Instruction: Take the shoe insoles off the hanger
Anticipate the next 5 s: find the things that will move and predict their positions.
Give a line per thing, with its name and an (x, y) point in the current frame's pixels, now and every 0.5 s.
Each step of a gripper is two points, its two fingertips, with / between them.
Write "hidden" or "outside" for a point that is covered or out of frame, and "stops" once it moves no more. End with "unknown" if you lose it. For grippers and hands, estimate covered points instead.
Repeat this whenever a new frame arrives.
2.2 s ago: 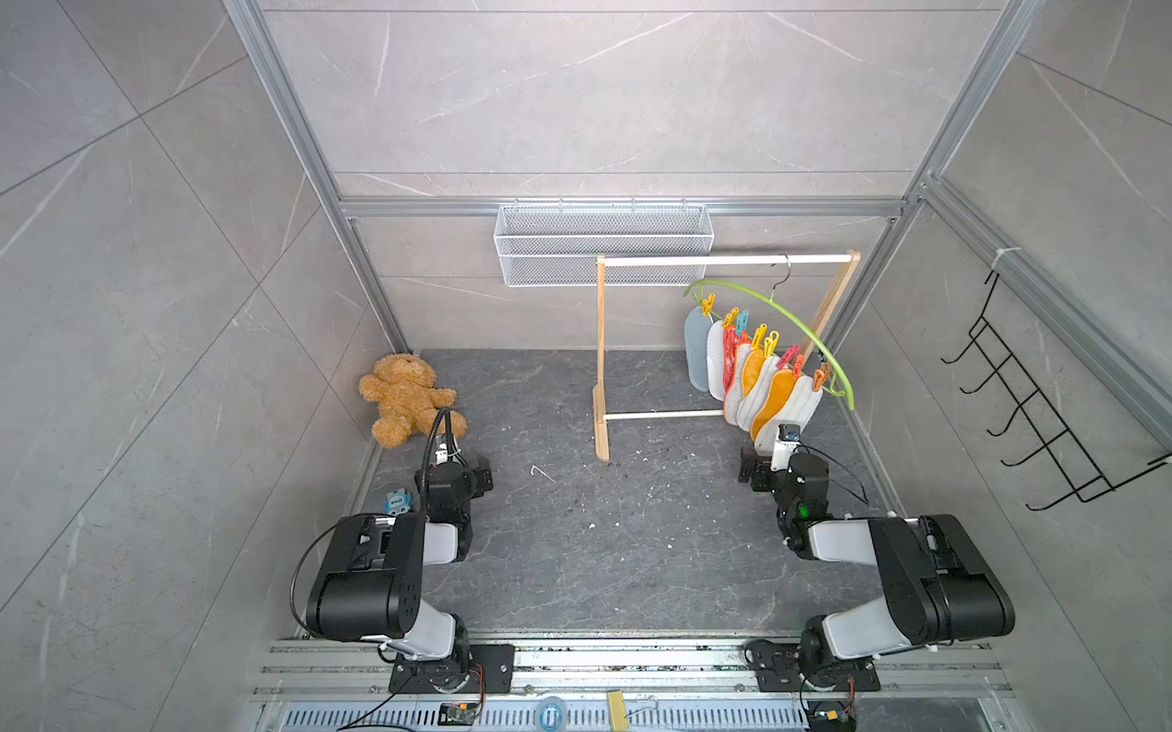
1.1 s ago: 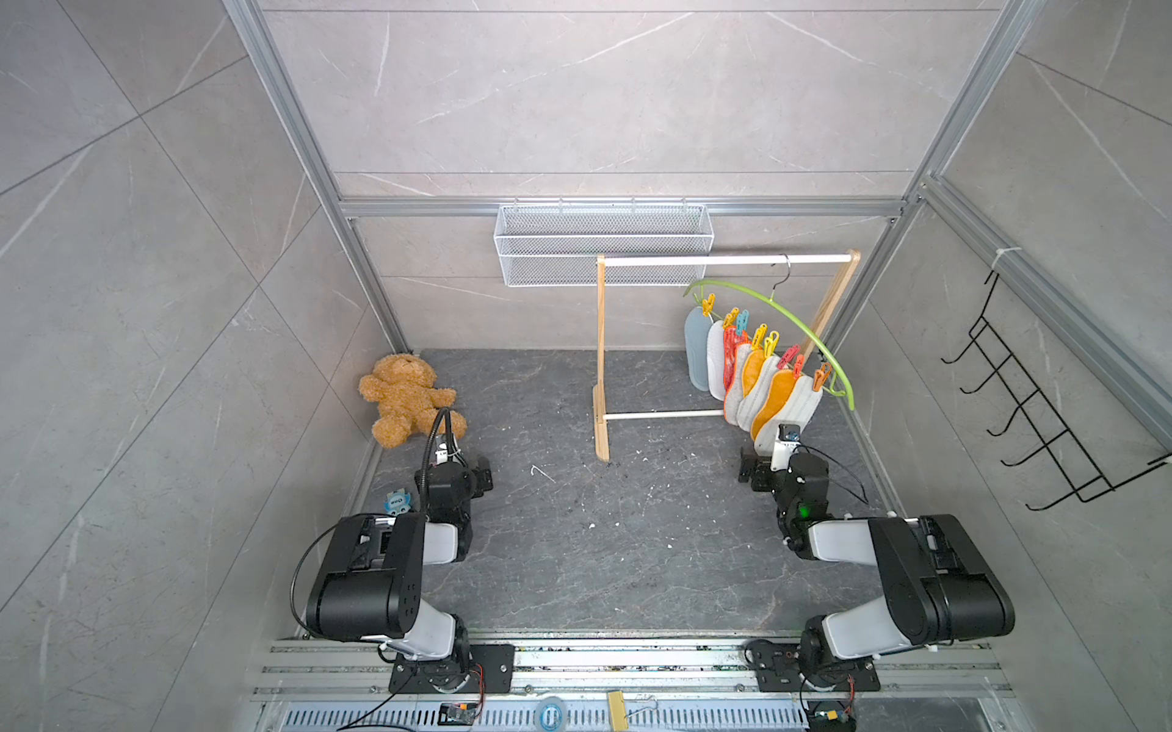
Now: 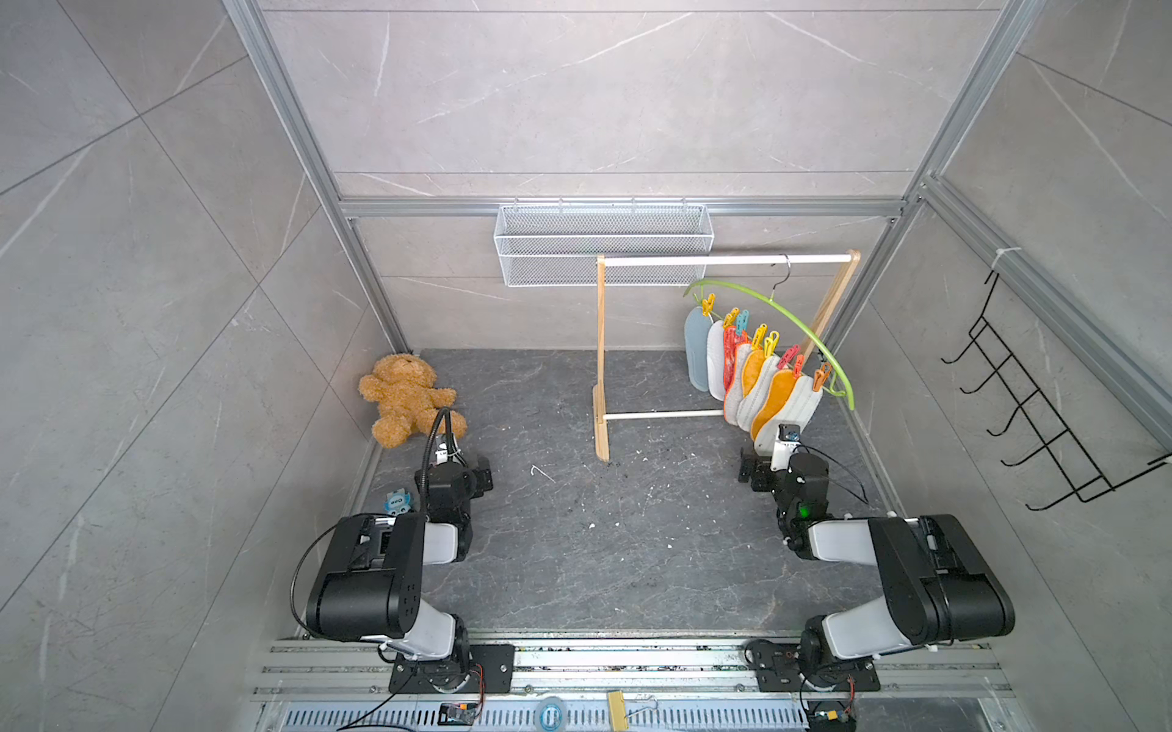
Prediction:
wooden clothes rack: (714, 348) (714, 348) (714, 348) (714, 348) (714, 348) (714, 348) (714, 348) (712, 349) (703, 355) (690, 364) (658, 365)
green clip hanger: (776, 333) (776, 333) (776, 333) (776, 333) (776, 333) (776, 333) (776, 333) (775, 334) (766, 339) (749, 346) (717, 345)
white insole: (789, 415) (789, 415) (789, 415) (789, 415) (789, 415) (789, 415) (789, 415) (788, 416) (775, 426) (751, 441) (719, 440)
orange insole: (775, 403) (775, 403) (775, 403) (775, 403) (775, 403) (775, 403) (775, 403) (775, 404) (764, 411) (744, 425) (712, 423)
robot's left gripper: (433, 467)/(478, 459) (431, 465)/(476, 457) (405, 457)/(449, 432) (429, 444)/(466, 419) (534, 434)/(572, 428) (568, 372)/(606, 374) (579, 346)/(610, 348) (592, 340)/(607, 341) (589, 338)/(596, 339) (571, 350)/(577, 350) (542, 362)/(549, 362)
robot's right gripper: (742, 449)/(787, 451) (743, 450)/(787, 451) (772, 430)/(820, 441) (757, 443)/(784, 460) (727, 455)/(752, 465) (750, 444)/(783, 452) (758, 445)/(793, 455) (759, 449)/(794, 458) (761, 445)/(795, 454) (761, 422)/(793, 429) (757, 403)/(785, 410)

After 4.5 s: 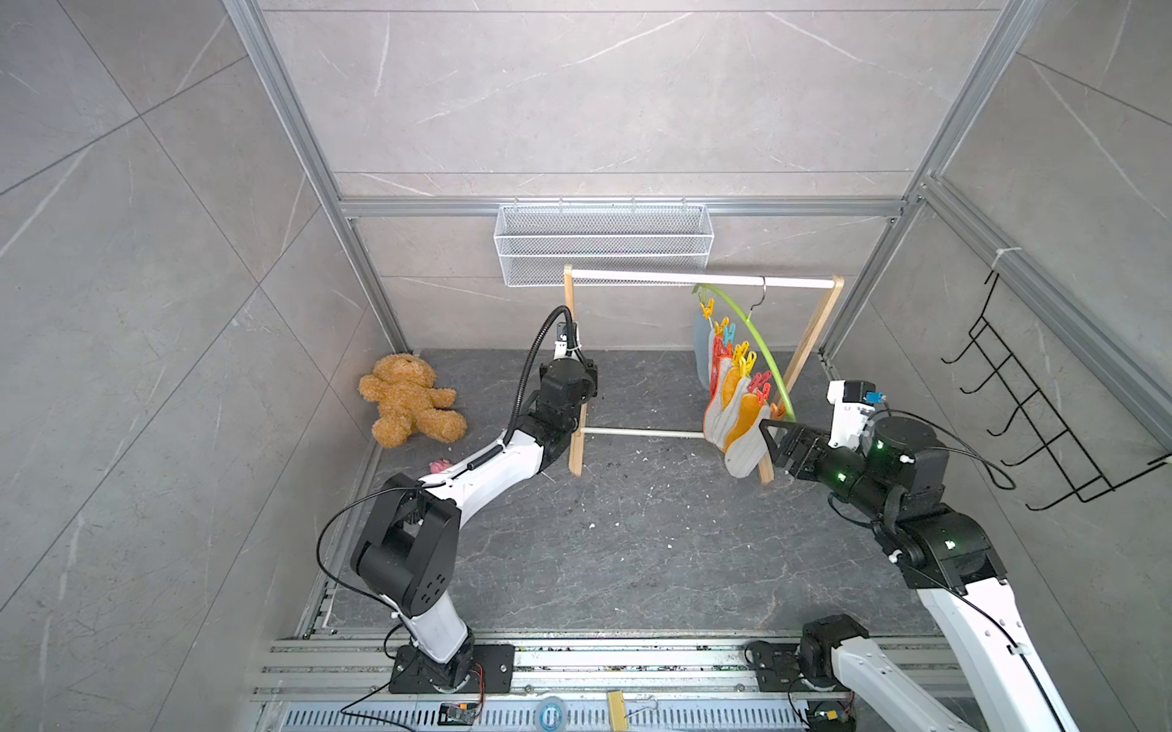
wooden clothes rack: (690, 364) (658, 365) (626, 365) (593, 366) (606, 361) stops
green clip hanger: (749, 346) (717, 345) (684, 345) (652, 344) (668, 339) (673, 347) stops
white insole: (751, 441) (719, 440) (687, 439) (656, 437) (684, 427) (683, 432) (671, 441) stops
orange insole: (744, 425) (712, 423) (681, 422) (650, 421) (675, 412) (675, 418) (667, 427) stops
robot's left gripper: (571, 350)/(577, 350) (542, 362)/(549, 362) (498, 378)/(504, 377) (481, 374)/(487, 373) (498, 357)/(504, 357) (492, 375)/(527, 372) (467, 407)/(504, 398) (494, 434)/(529, 431) (513, 410)/(544, 408) (600, 460)/(630, 474) (632, 479)/(662, 493)
robot's right gripper: (761, 422)/(793, 429) (757, 403)/(785, 410) (744, 390)/(773, 398) (726, 385)/(752, 392) (721, 385)/(746, 392) (727, 377)/(758, 383) (711, 379)/(736, 385) (692, 389)/(715, 396) (718, 379)/(761, 394) (742, 418)/(789, 434) (751, 437)/(786, 450)

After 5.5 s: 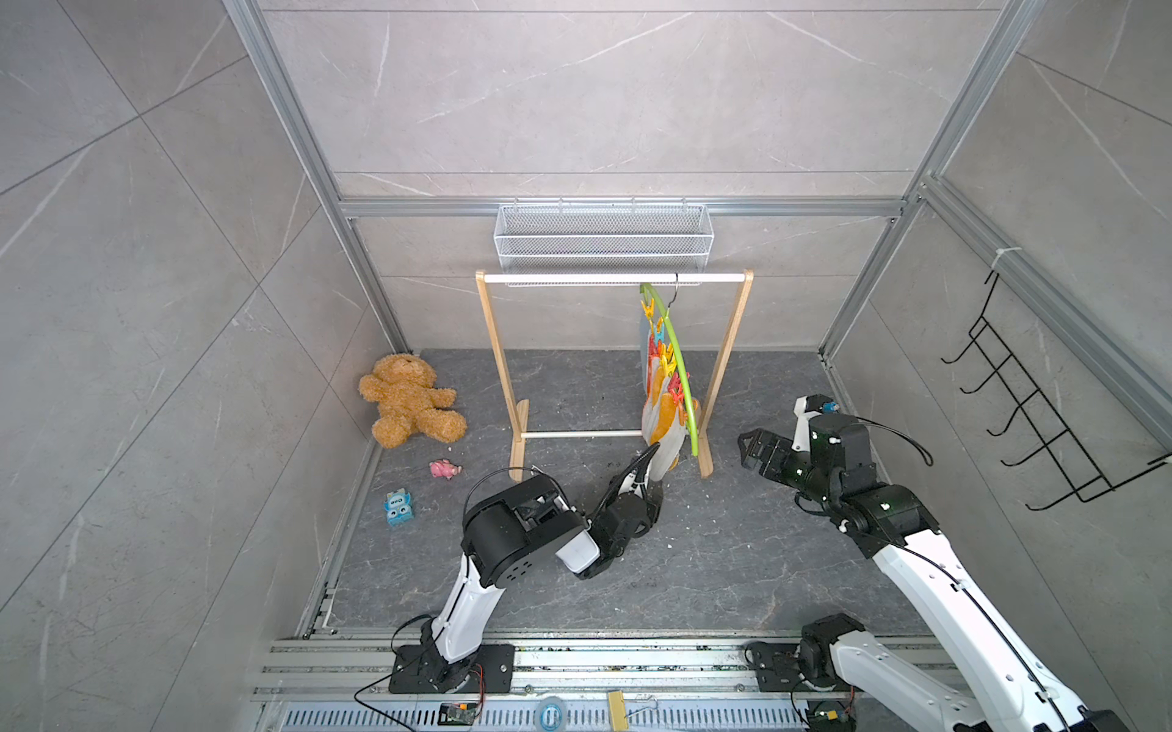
white insole: (668, 445) (667, 445) (663, 445) (657, 445) (651, 437) (649, 423) (648, 421) (648, 421) (648, 421) (647, 421) (641, 428)
robot's left gripper: (634, 474)/(661, 484) (638, 471)/(659, 477) (641, 471)/(644, 472) (628, 467)/(629, 468) (615, 456)/(616, 456) (602, 443)/(603, 444) stops
robot's right gripper: (740, 438)/(783, 454) (741, 439)/(780, 453) (739, 439)/(770, 451) (729, 427)/(760, 444) (717, 414)/(742, 432) (711, 405)/(734, 425) (707, 398)/(725, 417) (703, 392)/(716, 410) (702, 399)/(713, 416) stops

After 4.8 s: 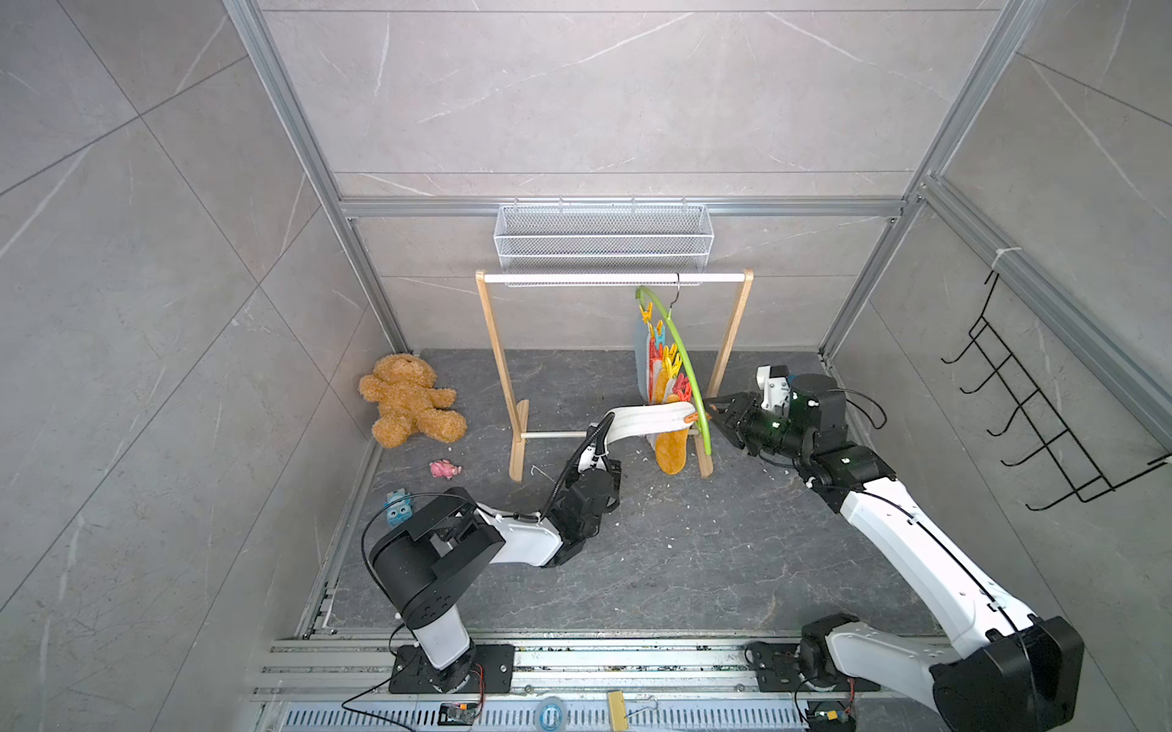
white insole: (646, 421) (633, 433) (605, 426) (590, 410) (568, 371) (572, 334) (580, 327) (584, 327) (588, 323) (709, 304) (783, 382)
robot's left gripper: (601, 444)/(602, 445) (588, 453)/(589, 453) (578, 457)/(579, 457) (575, 455)/(576, 455) (576, 431)/(577, 431) (603, 400)/(604, 400) (616, 412)/(617, 412) (619, 417)/(619, 417) (600, 396)/(623, 417) (532, 415)/(575, 423) (534, 452)/(574, 452)
robot's right gripper: (702, 402)/(708, 412) (699, 404)/(703, 412) (696, 403)/(701, 413) (694, 398)/(713, 426) (735, 358)/(761, 381) (679, 362)/(689, 356) (639, 380)/(643, 368) (625, 387)/(627, 381) (626, 381)/(627, 380) (741, 330)/(743, 330) (776, 432)/(778, 433)

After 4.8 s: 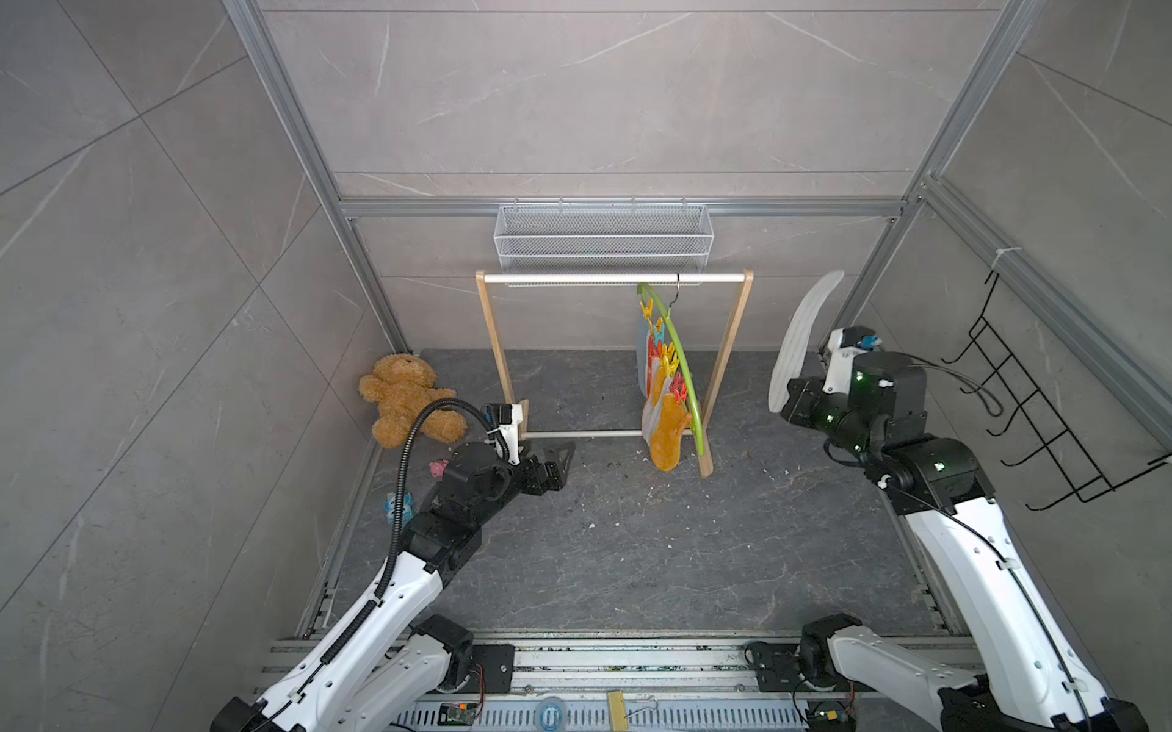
white insole: (800, 340) (749, 465) (731, 514) (732, 529) (742, 527) stops
robot's left gripper: (532, 443)/(573, 446) (536, 445)/(575, 446) (539, 446)/(578, 446) (541, 447)/(578, 447) (541, 447)/(579, 447) (549, 449)/(582, 452) (597, 468)/(632, 484) (625, 471)/(661, 488) (643, 466)/(679, 480) (645, 459)/(682, 469) (646, 458)/(681, 466)
robot's right gripper: (789, 382)/(792, 383) (749, 495)/(751, 495) (739, 549)/(741, 550) (750, 566)/(752, 567) (754, 559)/(767, 567) (753, 538)/(780, 554) (745, 498)/(777, 515) (741, 460)/(776, 476) stops

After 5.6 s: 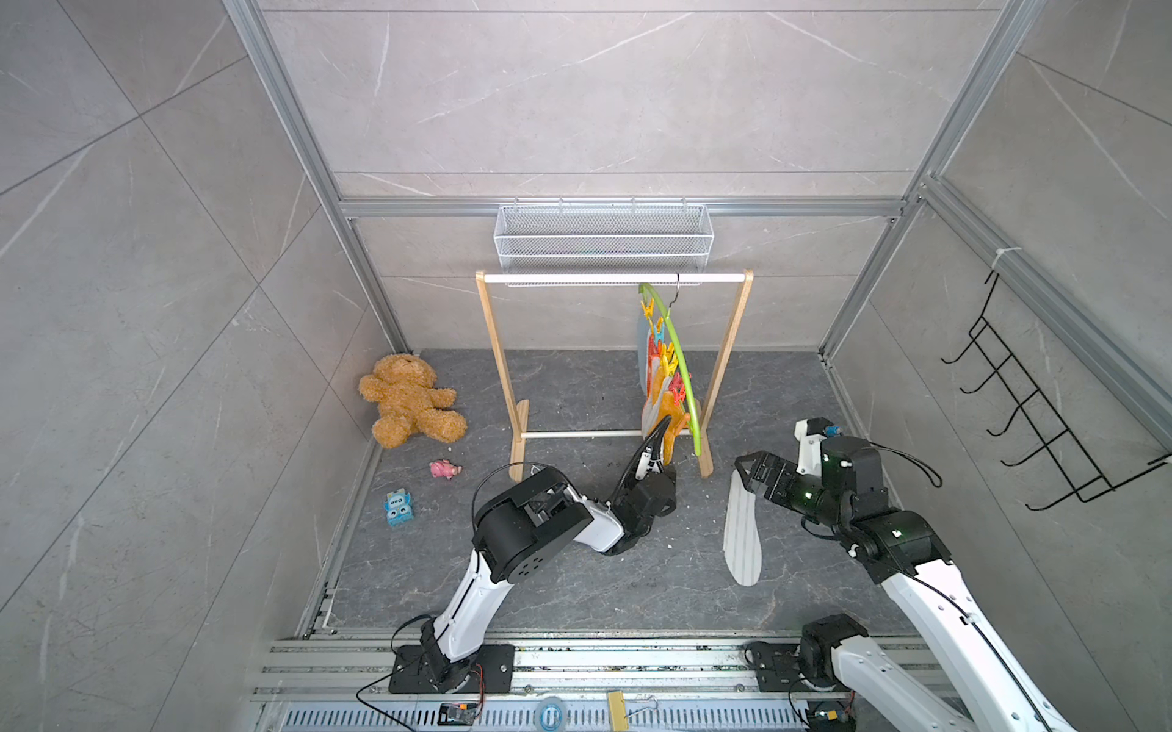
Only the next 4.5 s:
orange insole: (672, 430) (665, 425) (660, 416) (653, 410) stops
robot's left gripper: (650, 459)/(672, 464) (640, 467)/(654, 470) (634, 458)/(635, 459) (620, 454)/(621, 454) (616, 446)/(617, 447) (617, 452)/(618, 452) (619, 450)/(620, 450) (620, 450)/(621, 451) (620, 449)/(621, 450) (609, 451)/(610, 451)
robot's right gripper: (737, 461)/(777, 478) (736, 461)/(776, 478) (736, 457)/(776, 474) (732, 446)/(761, 463) (714, 410)/(737, 431) (699, 388)/(711, 406) (693, 385)/(702, 400) stops

